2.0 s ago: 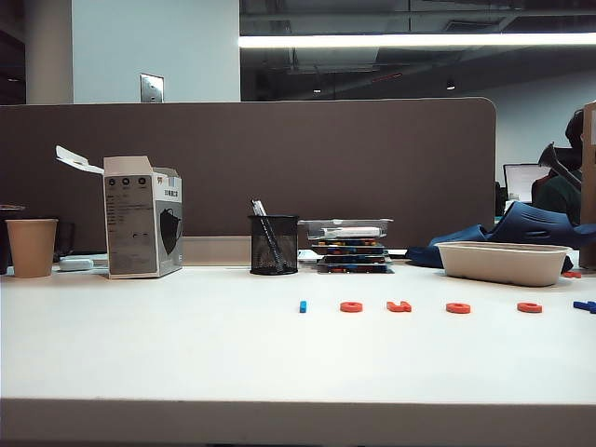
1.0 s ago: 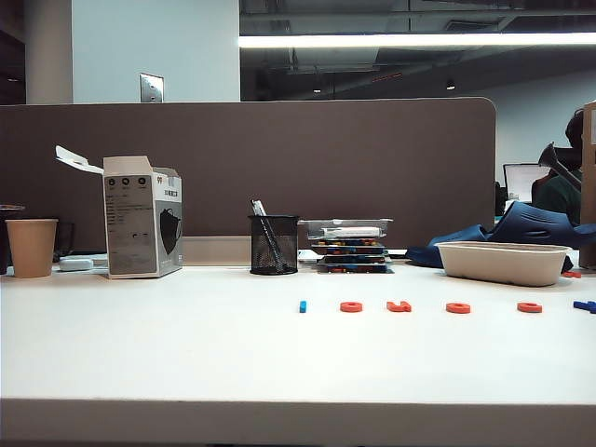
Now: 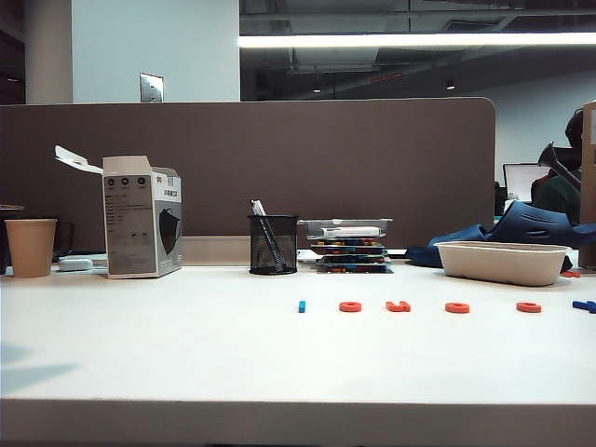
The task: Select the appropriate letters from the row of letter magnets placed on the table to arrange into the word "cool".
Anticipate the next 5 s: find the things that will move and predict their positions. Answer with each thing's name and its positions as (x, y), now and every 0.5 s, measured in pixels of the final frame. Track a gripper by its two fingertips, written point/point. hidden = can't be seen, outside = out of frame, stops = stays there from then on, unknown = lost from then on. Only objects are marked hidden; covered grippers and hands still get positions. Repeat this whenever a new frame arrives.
robot's right gripper: outside outside outside outside outside outside (540, 156)/(584, 159) (502, 277)/(549, 279) (502, 302)/(547, 302) (511, 314)/(548, 313) (516, 314)/(545, 314)

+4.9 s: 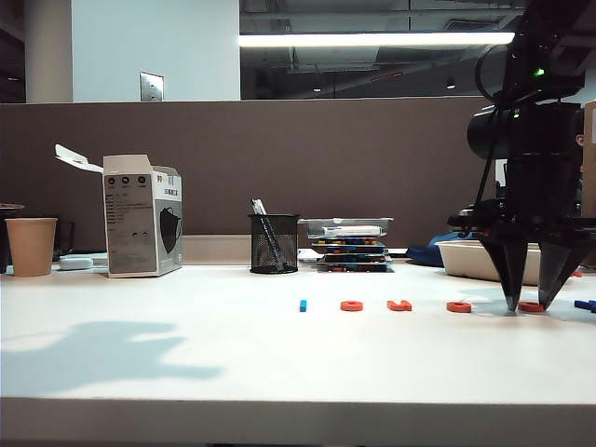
red letter c magnet: (530, 307) (531, 307) (531, 307) (525, 281) (459, 247) (376, 302) (355, 333) stops
robot's right gripper: (514, 314)/(546, 314) (520, 314)/(540, 314) (519, 314)/(540, 313) (515, 286)/(537, 286) (467, 237)/(492, 239) (352, 288)/(379, 291) (338, 344)/(366, 346) (304, 337)/(387, 344) (309, 234)/(378, 248) (375, 227)/(377, 227) (345, 295)/(348, 296)

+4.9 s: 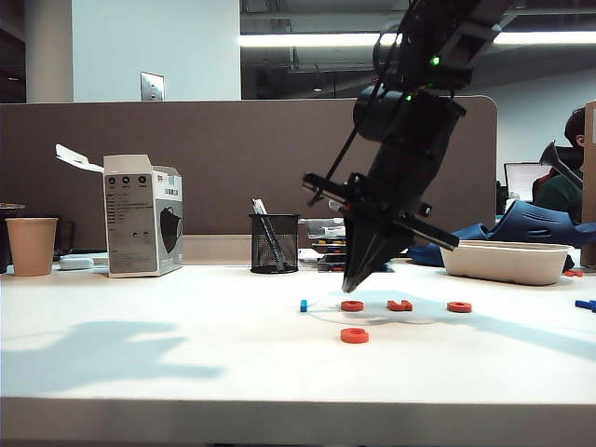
red letter o magnet: (351, 306) (351, 306) (351, 306) (358, 307) (375, 311) (409, 328) (423, 337) stops
robot's right gripper: (345, 292)/(348, 293) (351, 292)/(354, 293) (357, 292)/(361, 293) (352, 307)/(356, 308) (378, 315)/(382, 316) (416, 339)/(421, 340) (425, 345)/(430, 346) (422, 338)/(427, 339) (408, 299)/(412, 300) (458, 265)/(462, 266) (454, 294)/(458, 295)

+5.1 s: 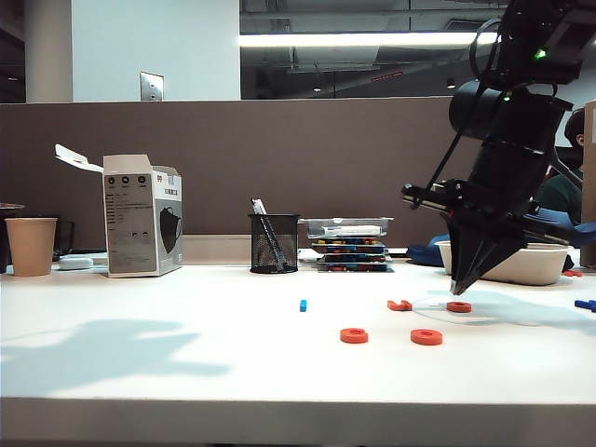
red letter o magnet: (458, 307) (458, 307) (461, 311) (481, 332) (491, 339) (503, 339) stops
robot's right gripper: (454, 297)/(458, 298) (456, 312)/(460, 313) (459, 321)/(463, 322) (489, 350)/(494, 352) (506, 352)/(510, 354) (497, 321)/(502, 323) (428, 256)/(440, 262) (333, 216)/(363, 227) (292, 277)/(324, 281) (287, 314)/(319, 314) (291, 327)/(296, 326)

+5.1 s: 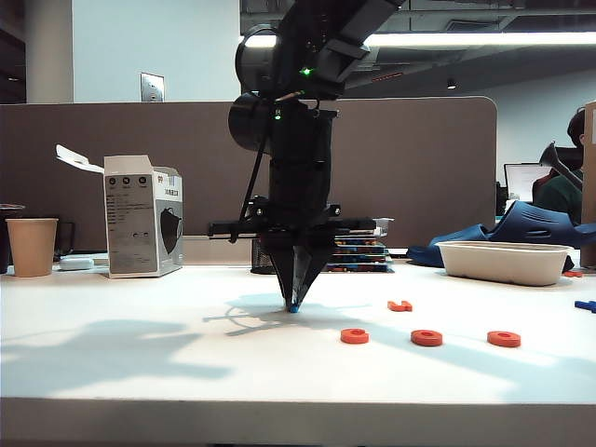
light blue letter l magnet: (293, 307) (369, 214) (487, 104) (559, 202) (574, 298) (566, 336) stops
robot's right gripper: (291, 327)/(297, 326) (364, 200)/(369, 200) (496, 100)/(502, 100) (553, 208)/(560, 208) (567, 325)/(574, 325) (546, 342)/(590, 343) (510, 239)/(552, 243) (564, 54)/(568, 55) outside outside outside

